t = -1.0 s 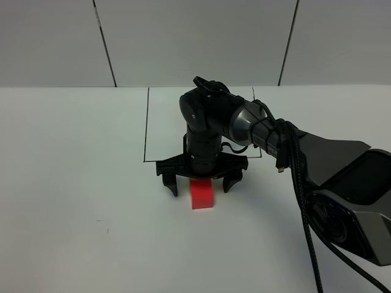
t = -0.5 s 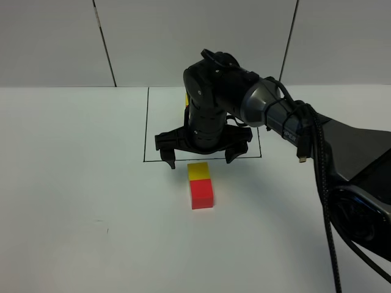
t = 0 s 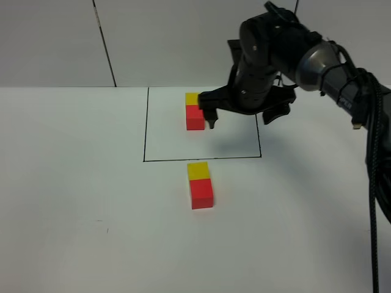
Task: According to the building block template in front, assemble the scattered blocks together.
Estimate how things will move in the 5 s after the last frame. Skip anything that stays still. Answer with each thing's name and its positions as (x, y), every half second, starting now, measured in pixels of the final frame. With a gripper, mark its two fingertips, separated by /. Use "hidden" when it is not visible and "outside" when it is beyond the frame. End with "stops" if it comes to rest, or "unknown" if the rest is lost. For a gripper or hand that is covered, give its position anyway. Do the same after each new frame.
black robot gripper: (211, 128)/(266, 124) (274, 100)/(328, 97) (302, 84)/(354, 80) (347, 125)/(385, 122) outside outside outside outside outside outside outside

